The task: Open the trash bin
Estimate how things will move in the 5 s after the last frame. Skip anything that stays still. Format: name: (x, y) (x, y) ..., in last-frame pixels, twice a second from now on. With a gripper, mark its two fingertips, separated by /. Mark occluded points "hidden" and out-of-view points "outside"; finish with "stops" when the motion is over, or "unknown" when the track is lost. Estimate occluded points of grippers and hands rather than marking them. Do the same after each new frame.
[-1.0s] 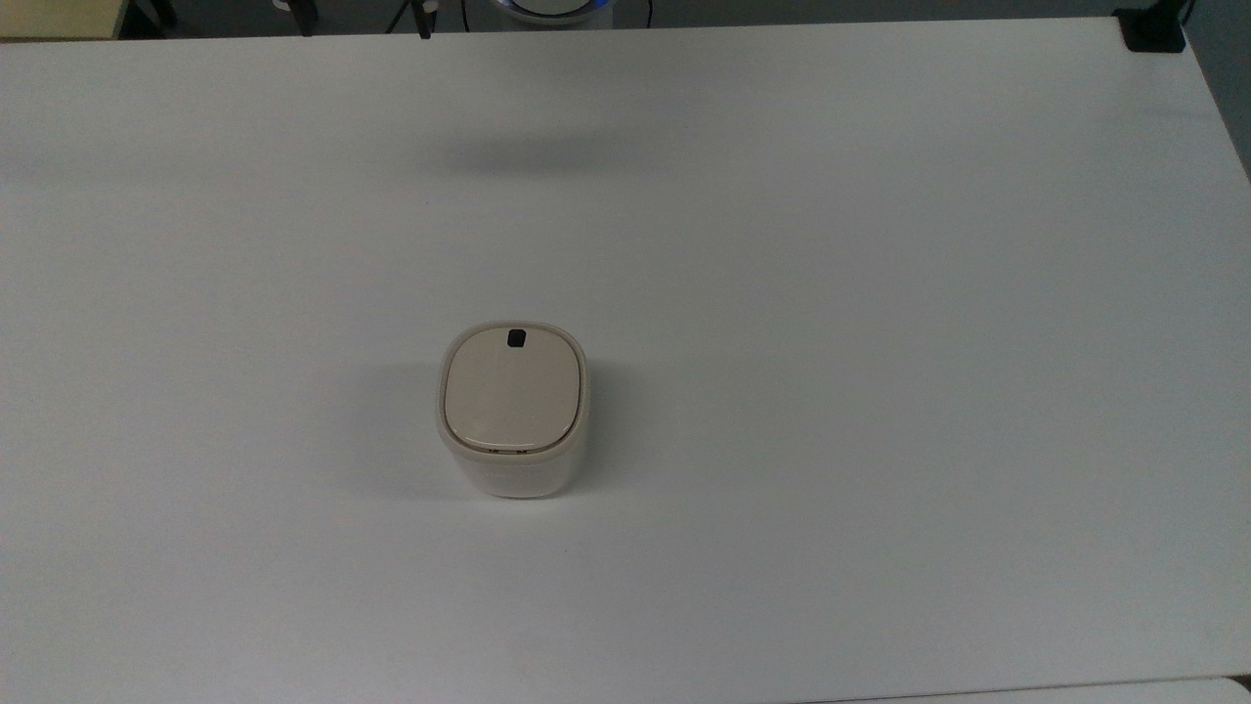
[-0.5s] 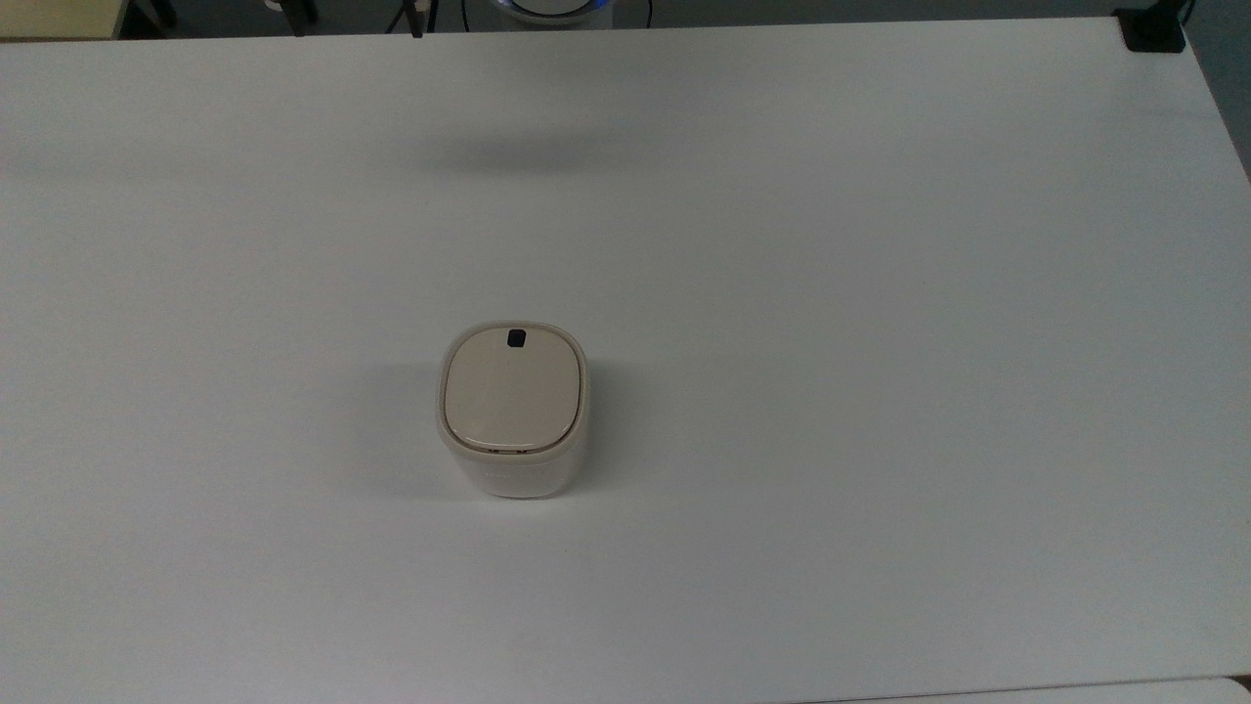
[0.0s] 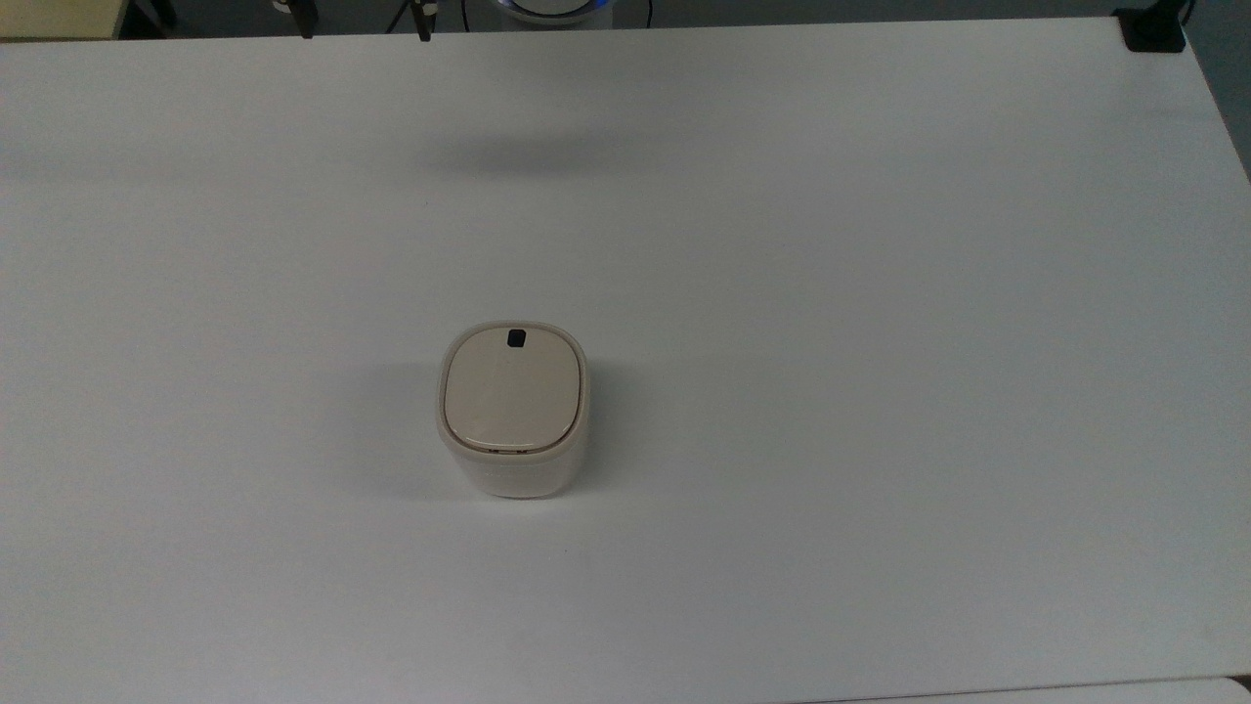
black robot gripper: (307, 35)/(424, 39) (321, 46)/(435, 49) (330, 52)/(432, 56) (363, 82)/(415, 83) (399, 188)/(418, 188) (412, 299)/(432, 299) (498, 363)/(515, 363) (505, 372)/(525, 372) (441, 276)/(499, 276) (374, 152)/(477, 153) (360, 113)/(477, 115)

